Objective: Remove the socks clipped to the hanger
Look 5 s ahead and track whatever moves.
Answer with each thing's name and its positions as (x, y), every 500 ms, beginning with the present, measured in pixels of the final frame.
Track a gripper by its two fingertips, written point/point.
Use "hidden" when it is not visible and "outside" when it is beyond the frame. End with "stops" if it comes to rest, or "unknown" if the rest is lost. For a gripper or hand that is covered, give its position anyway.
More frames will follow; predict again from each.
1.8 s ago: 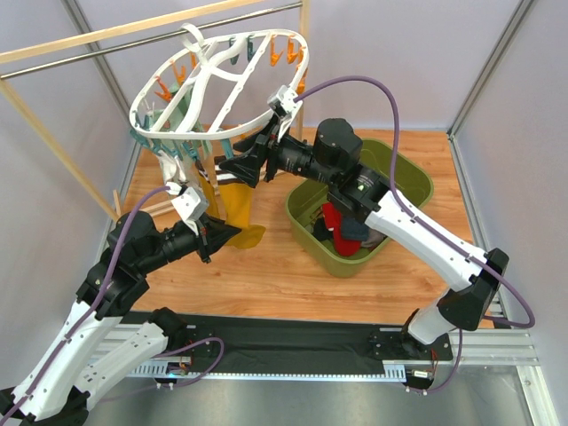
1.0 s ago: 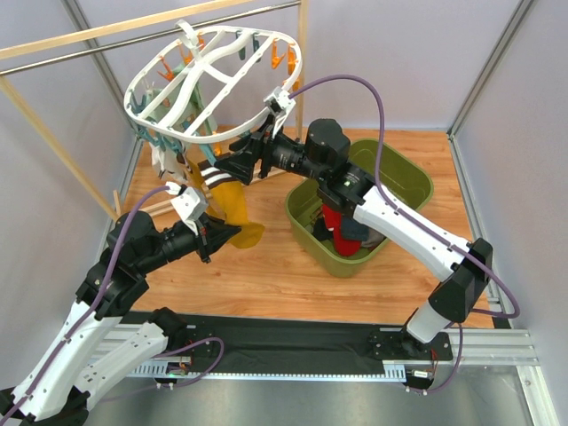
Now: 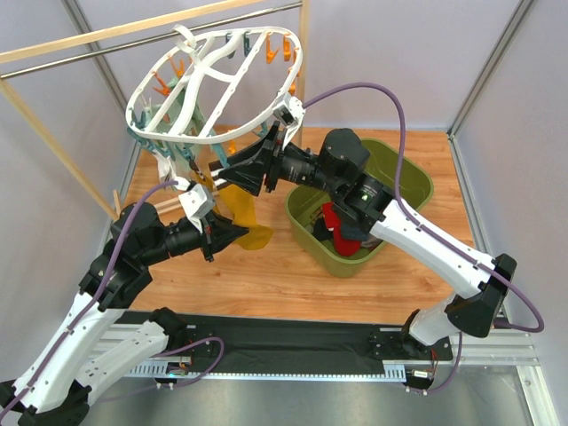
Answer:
white round clip hanger: (214, 88) (211, 85) (212, 85) (213, 88) (210, 86) (203, 88) (204, 89) (201, 90) (201, 91) (215, 90) (214, 91)
robot's right gripper: (220, 171)/(227, 159) (210, 167)/(224, 151) (212, 162)/(227, 146) (219, 161)/(234, 146) (217, 159)/(229, 144) (217, 160)/(228, 148) (217, 163)/(229, 151) (222, 158)/(231, 148) (228, 167)/(236, 156) (256, 216)/(261, 191) (254, 236)/(256, 208)

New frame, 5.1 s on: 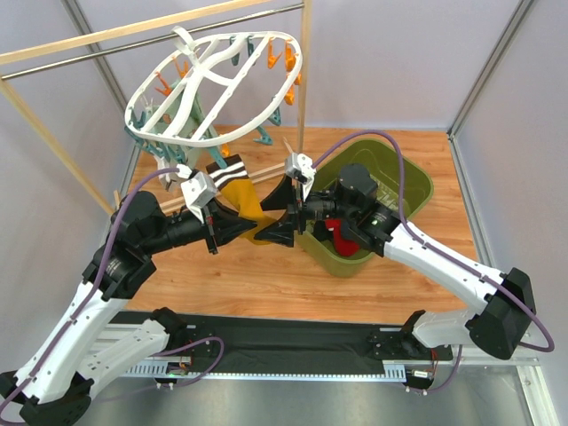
yellow sock with striped cuff: (241, 199) (251, 200) (253, 204) (255, 205) (257, 206) (258, 206) (259, 207) (260, 206) (261, 208) stops
robot's left gripper: (257, 222)/(257, 222) (250, 198)/(265, 217) (213, 169)/(235, 181) (212, 156)/(233, 166) (213, 154)/(232, 163) (214, 149)/(228, 159) (219, 146)/(231, 156) (226, 144)/(234, 153) (228, 144)/(235, 152) (224, 145)/(231, 153) (226, 142)/(231, 149)
robot's right gripper: (253, 235)/(254, 209) (256, 226)/(256, 226) (257, 231)/(257, 231) (261, 234)/(261, 234) (264, 235)/(264, 235) (264, 236)/(264, 236) (265, 236)/(265, 236) (266, 237)/(266, 237) (266, 239)/(266, 239) (264, 244)/(264, 244) (262, 250)/(262, 250)

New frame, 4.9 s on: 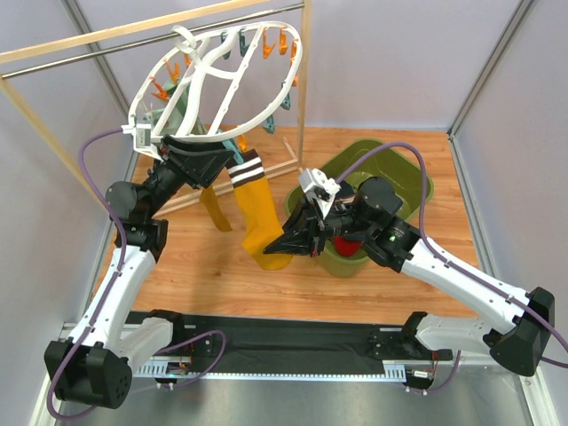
yellow sock with striped cuff: (258, 211) (261, 211) (256, 212) (254, 216) (254, 218) stops
white round clip hanger: (215, 85) (219, 81) (214, 89) (216, 90) (216, 90) (216, 90) (219, 87) (223, 84) (226, 82) (223, 85) (222, 88)
robot's left gripper: (225, 143)/(231, 150) (231, 142)/(235, 150) (223, 148)/(227, 158) (221, 152)/(226, 161) (219, 154)/(226, 164) (225, 148)/(232, 158) (233, 146)/(236, 156) (233, 147)/(234, 154) (235, 143)/(234, 150) (233, 142)/(232, 143) (232, 140)/(232, 145)
robot's right gripper: (262, 249)/(262, 249) (262, 251)/(262, 251) (262, 252)/(262, 251) (257, 258)/(257, 258) (256, 262)/(256, 261) (253, 265)/(253, 265) (255, 267)/(255, 267) (254, 269)/(254, 269) stops

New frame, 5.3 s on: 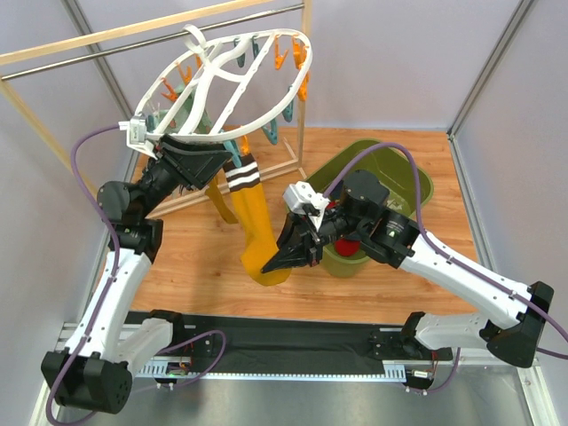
robot's left gripper: (226, 145)/(229, 151) (218, 156)/(229, 162) (200, 160)/(207, 166) (192, 158)/(197, 171) (204, 154)/(202, 161) (220, 153)/(218, 166) (226, 143)/(223, 154) (224, 143)/(221, 156) (215, 156)/(214, 172) (220, 151)/(220, 160) (226, 145)/(224, 156)
robot's right gripper: (260, 270)/(260, 269) (254, 257)/(254, 257) (256, 262)/(256, 262) (257, 264)/(257, 264) (258, 267)/(258, 267) (257, 267)/(257, 267) (257, 270)/(257, 269) (256, 276)/(256, 275) (255, 276)/(255, 276) stops

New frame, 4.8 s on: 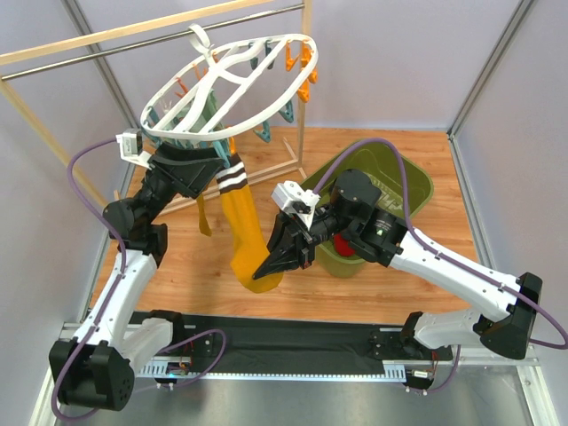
yellow sock with striped cuff: (247, 225) (245, 225) (246, 225) (245, 225) (245, 225) (245, 225) (254, 216) stops
robot's left gripper: (223, 148)/(222, 158) (227, 142)/(223, 152) (232, 142)/(226, 149) (229, 143)/(225, 149) (228, 143)/(226, 145) (228, 142)/(226, 144) (230, 146)/(228, 154) (231, 149)/(234, 157) (227, 147)/(231, 156) (231, 146)/(230, 154) (221, 156)/(221, 166)
robot's right gripper: (251, 276)/(251, 276) (250, 276)/(250, 276) (250, 276)/(250, 276) (250, 277)/(250, 276) (248, 276)/(248, 276) (248, 276)/(248, 276) (247, 261)/(247, 260) (249, 258)/(249, 258) (254, 259)/(254, 259) (256, 262)/(256, 262) (257, 263)/(257, 263)

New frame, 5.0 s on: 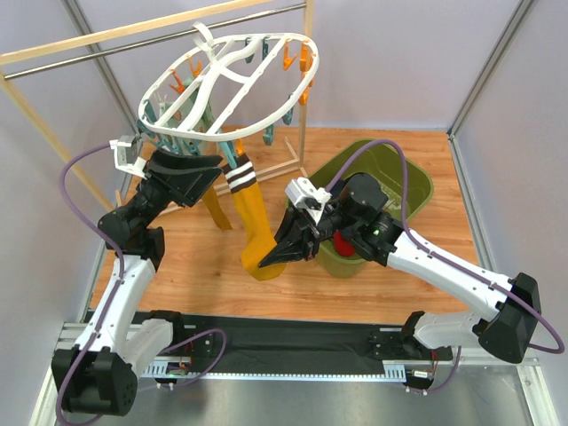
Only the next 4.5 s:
yellow sock with striped cuff: (254, 218) (255, 219) (255, 221) (256, 220) (257, 219) (256, 208) (251, 199) (242, 203) stops
robot's left gripper: (219, 156)/(219, 166) (222, 155)/(221, 161) (231, 149)/(229, 153) (235, 143)/(232, 148) (229, 147)/(227, 153) (206, 155)/(216, 172) (212, 211)/(224, 228) (216, 214)/(228, 227) (223, 217)/(228, 229) (224, 220)/(230, 236)
robot's right gripper: (257, 263)/(257, 263) (257, 264)/(257, 264) (259, 267)/(259, 267) (259, 268)/(259, 268) (261, 267)/(261, 266) (251, 239)/(251, 238) (241, 216)/(241, 215) (233, 229)/(233, 229) (233, 227)/(233, 227) (233, 223)/(233, 223)

